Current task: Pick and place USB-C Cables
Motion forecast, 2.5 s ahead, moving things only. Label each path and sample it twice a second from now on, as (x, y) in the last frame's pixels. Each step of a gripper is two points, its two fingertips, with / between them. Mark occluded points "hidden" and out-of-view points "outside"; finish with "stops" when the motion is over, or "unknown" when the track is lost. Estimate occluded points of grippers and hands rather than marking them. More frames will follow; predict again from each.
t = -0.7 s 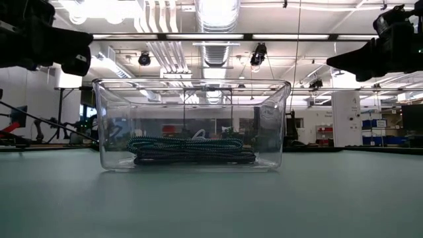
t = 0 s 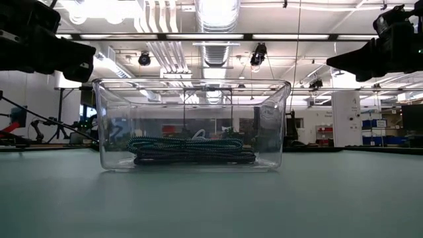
left gripper: (95, 50)/(89, 75) (96, 57)/(91, 77) (96, 61)/(92, 79) stops

